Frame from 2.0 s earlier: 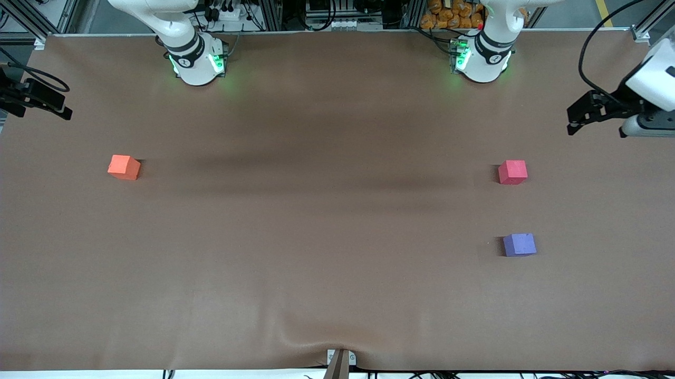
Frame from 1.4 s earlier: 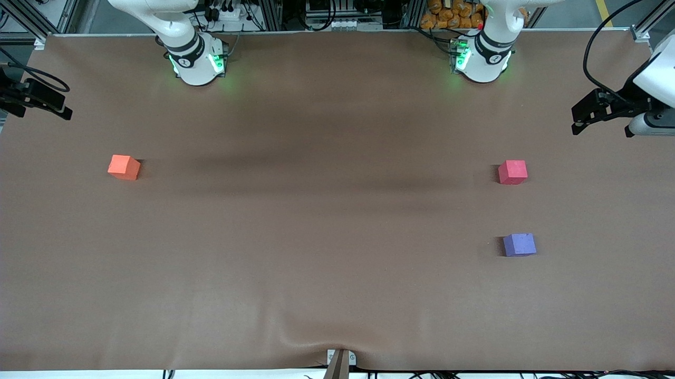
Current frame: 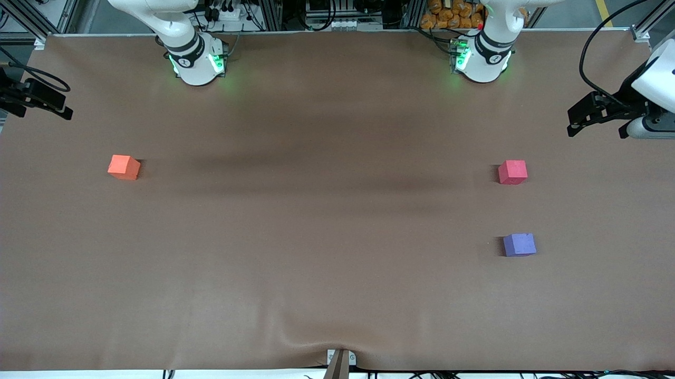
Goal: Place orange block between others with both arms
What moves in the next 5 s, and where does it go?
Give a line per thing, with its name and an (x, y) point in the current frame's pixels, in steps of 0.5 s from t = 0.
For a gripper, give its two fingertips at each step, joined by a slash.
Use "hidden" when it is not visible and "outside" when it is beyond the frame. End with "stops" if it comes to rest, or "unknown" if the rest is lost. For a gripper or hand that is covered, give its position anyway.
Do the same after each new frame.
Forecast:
orange block: (124, 167) (124, 167) (124, 167) (124, 167) (124, 167) (124, 167) (124, 167) (124, 167) (125, 169) (127, 170) (144, 172)
robot's right gripper: (27, 113)/(70, 115) (26, 113)/(69, 115) (9, 98)/(52, 106) (21, 114)/(59, 124) (26, 147)/(60, 156) (79, 164)/(107, 170) (96, 171)/(123, 173) (105, 171)/(132, 171) (103, 167)/(129, 167) (107, 163)/(122, 165) (129, 168)/(143, 170)

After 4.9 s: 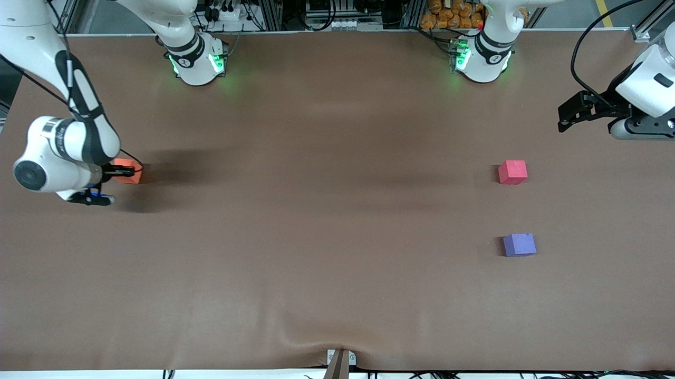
orange block: (128, 172) (203, 173) (276, 175) hidden hidden hidden (306, 173) stops
robot's left gripper: (561, 129)/(607, 130) (561, 129)/(607, 130) (561, 128)/(606, 129) (561, 127)/(607, 128) (561, 127)/(606, 128) (536, 130)/(581, 131) (493, 148)/(536, 150) (450, 167)/(489, 169) (370, 171)/(405, 176) (309, 178)/(341, 184) (291, 175)/(319, 181)
robot's right gripper: (118, 168)/(132, 169) (203, 167)/(218, 169) (273, 169)/(287, 172) (283, 165)/(298, 167) (263, 165)/(278, 166) (289, 165)/(303, 167) (292, 166)/(317, 171) (259, 173)/(287, 182) (157, 186)/(187, 191) (100, 167)/(131, 168) (48, 145)/(83, 147)

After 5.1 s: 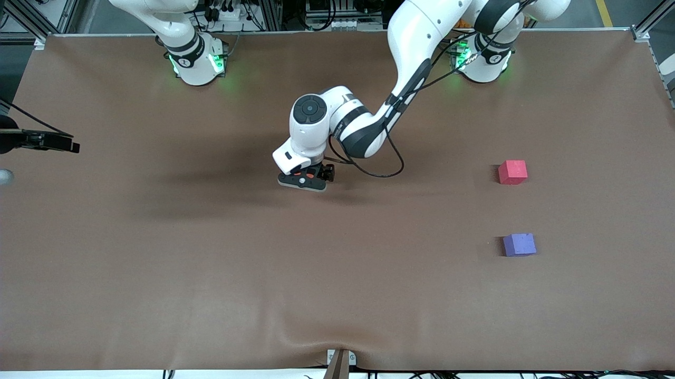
orange block: (306, 173) (306, 173) (307, 179) (323, 190) (413, 225) (493, 234) (507, 223) (522, 212) (518, 210) (514, 212) (515, 215)
robot's left gripper: (292, 176)/(320, 181) (287, 168)/(315, 169) (293, 169)/(318, 169) (304, 188)/(321, 186) (396, 229)/(414, 224) (491, 227)/(510, 224) (515, 213)/(533, 212) (516, 208)/(532, 206) (509, 206)/(525, 204) (505, 210)/(521, 208) (503, 215)/(527, 213)
robot's right gripper: (42, 146)/(78, 149) (41, 160)/(78, 162) (49, 159)/(85, 167) (23, 149)/(61, 150) (23, 127)/(62, 133) (23, 125)/(63, 132) (29, 131)/(68, 136) stops

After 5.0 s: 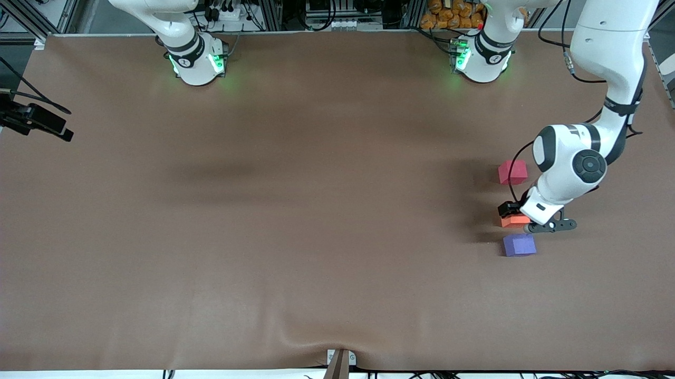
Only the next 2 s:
robot's left gripper: (504, 216)/(528, 214) (524, 212)/(556, 209) (538, 192)/(576, 190) (550, 142)/(593, 140) (548, 140)/(591, 138)

